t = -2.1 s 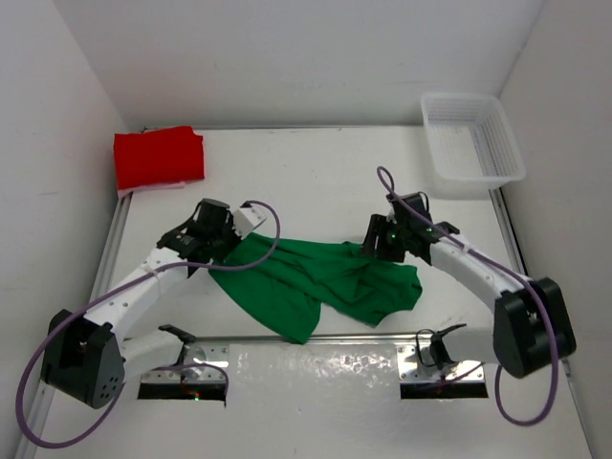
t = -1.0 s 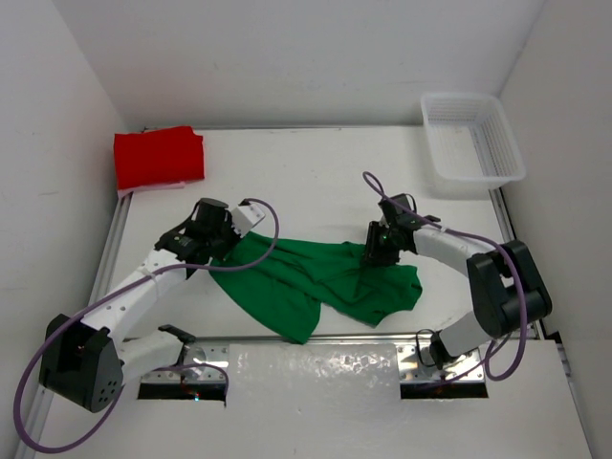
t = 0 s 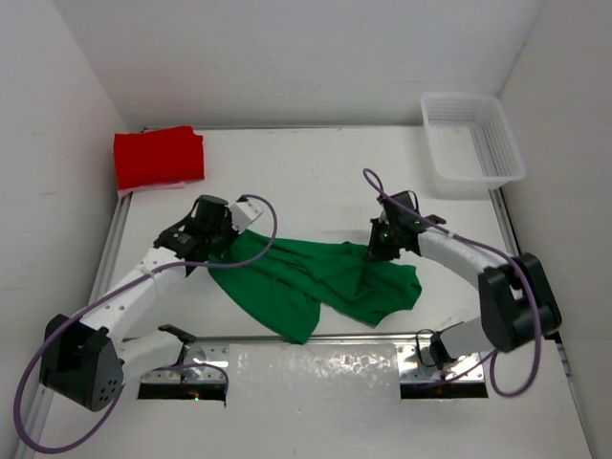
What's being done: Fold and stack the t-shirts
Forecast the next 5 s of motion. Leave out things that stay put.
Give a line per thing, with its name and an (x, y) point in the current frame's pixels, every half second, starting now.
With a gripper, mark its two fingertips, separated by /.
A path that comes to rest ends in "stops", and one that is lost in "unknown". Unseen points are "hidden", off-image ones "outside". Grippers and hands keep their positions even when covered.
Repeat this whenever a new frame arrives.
green t-shirt: (310, 280) (322, 236) (332, 192) (330, 202) (318, 216) (309, 222) stops
robot's left gripper: (220, 237)/(220, 237) (210, 161)/(210, 161) (168, 108)/(168, 108) (162, 87)/(162, 87) (223, 144)/(223, 144) (220, 140)/(244, 156) (197, 141)/(217, 155) (202, 265)/(211, 290) (208, 259)/(220, 281) (212, 261)/(221, 279) (211, 283)/(217, 305)
robot's right gripper: (364, 257)/(364, 257) (425, 155)/(425, 155) (519, 115)/(519, 115) (527, 77)/(527, 77) (388, 85)/(388, 85) (356, 122)/(379, 122) (403, 153)/(417, 154) (392, 271)/(413, 278) (379, 300)/(400, 306) (380, 291)/(380, 291) (378, 289)/(378, 289)

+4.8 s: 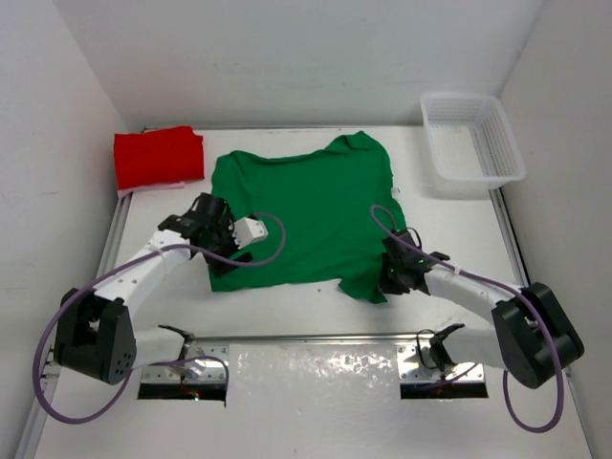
green t-shirt: (308, 220) (308, 220) (308, 220) (306, 218) (299, 204) (329, 163) (338, 157) (323, 175) (330, 212) stops
robot's left gripper: (221, 249)/(230, 272) (203, 293)/(203, 293) (209, 285)/(209, 285) (209, 284)/(209, 284) (219, 221)/(219, 221) (235, 99)/(236, 101) (272, 188)/(275, 191) (238, 163)/(247, 173) (271, 240)/(276, 252) (294, 228)/(301, 240) (309, 254)/(310, 254)
robot's right gripper: (378, 289)/(378, 289) (382, 290)/(382, 290) (364, 290)/(392, 294) (374, 285)/(378, 285) (378, 237)/(378, 237) (415, 92)/(415, 92) (333, 110)/(333, 110) (344, 70)/(344, 70) (383, 156)/(383, 156) (396, 167)/(396, 167) (396, 172)/(396, 172)

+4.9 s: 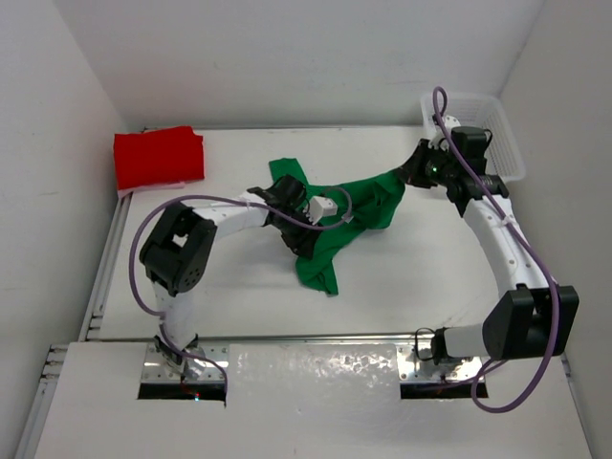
green t-shirt: (330, 217) (332, 214) (338, 225) (338, 227) (338, 228) (336, 194) (330, 92) (325, 153) (314, 212) (307, 226) (306, 219)
robot's left gripper: (308, 250)/(311, 256) (329, 242)/(329, 242) (347, 263)/(346, 291) (290, 250)/(299, 267) (300, 253)/(306, 265) (298, 261)/(298, 261) (224, 27)/(224, 27) (219, 119)/(219, 119) (201, 255)/(201, 255) (193, 282)/(193, 282) (194, 259)/(194, 259)
robot's right gripper: (395, 170)/(395, 170) (396, 176)/(396, 176) (396, 179)/(396, 179) (396, 179)/(396, 179) (397, 181)/(397, 181) (398, 180)/(398, 180) (426, 39)/(426, 39) (415, 124)/(415, 124) (382, 294)/(382, 294) (382, 296)/(382, 296) (375, 251)/(375, 251)

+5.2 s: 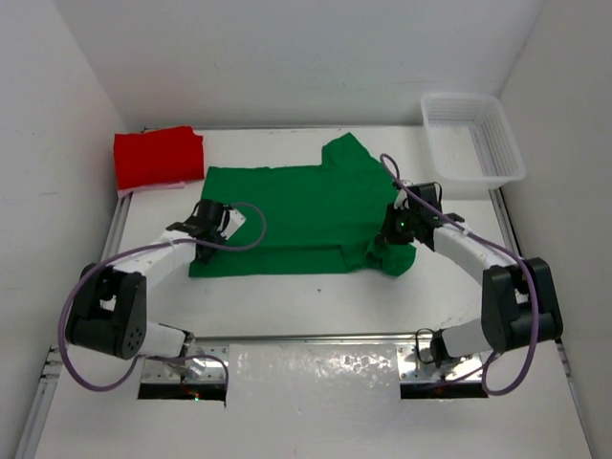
robot's left gripper: (195, 252)/(195, 252) (197, 243)/(197, 243) (175, 225)/(186, 232) (184, 255)/(199, 261) (189, 263)/(203, 267) (198, 263)/(198, 263) (194, 262)/(194, 262) stops
robot's right gripper: (377, 238)/(377, 238) (377, 227)/(377, 227) (375, 208)/(385, 207) (397, 237)/(407, 238) (390, 261)/(401, 261) (401, 247)/(401, 247) (413, 246)/(417, 247) (397, 249)/(411, 251) (394, 248)/(399, 247) (389, 255)/(394, 253) (397, 252)/(397, 252)

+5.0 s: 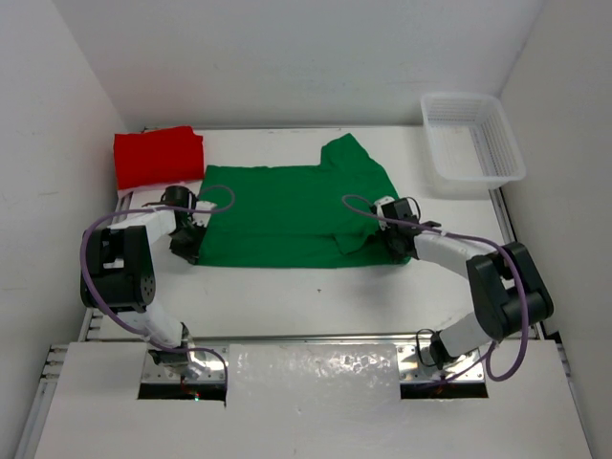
green t-shirt: (306, 212) (304, 212) (303, 212) (302, 213) (299, 223) (294, 239) stops
robot's left gripper: (193, 262)/(193, 262) (190, 261)/(190, 261) (189, 261)/(189, 261) (189, 261)/(189, 261) (179, 277)/(179, 277) (147, 259)/(164, 270) (179, 212)/(194, 220) (205, 257)/(216, 266) (198, 266)/(209, 275) (207, 235)/(218, 244) (308, 239)/(318, 249)
robot's right gripper: (397, 252)/(397, 252) (408, 248)/(409, 248) (416, 236)/(429, 240) (397, 256)/(406, 260) (401, 279)/(401, 279) (409, 273)/(424, 281) (373, 279)/(373, 279) (363, 285)/(363, 285) (351, 255)/(351, 255) (347, 195)/(347, 195) (361, 228)/(369, 229)

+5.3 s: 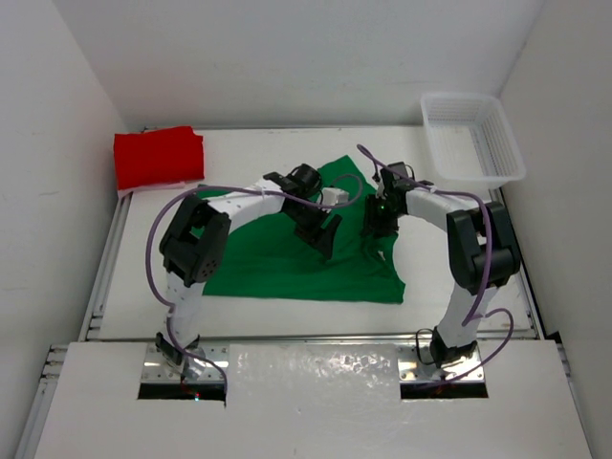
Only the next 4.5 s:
green t-shirt: (294, 239) (294, 239) (294, 239) (294, 239) (294, 239) (294, 239) (294, 239) (294, 240) (291, 244) (289, 257)
robot's left gripper: (319, 250)/(330, 258) (328, 262)/(328, 262) (321, 244)/(321, 244) (318, 241)/(318, 241) (306, 216)/(320, 231) (177, 174)/(198, 175) (189, 196)/(207, 195) (205, 186)/(212, 185) (203, 197)/(203, 197) (193, 224)/(193, 224)
robot's right gripper: (362, 234)/(370, 236) (362, 235)/(363, 236) (371, 234)/(371, 234) (370, 226)/(370, 226) (366, 205)/(380, 207) (339, 146)/(355, 150) (337, 158)/(349, 159) (342, 162)/(342, 162) (352, 179)/(352, 179) (377, 228)/(377, 228)

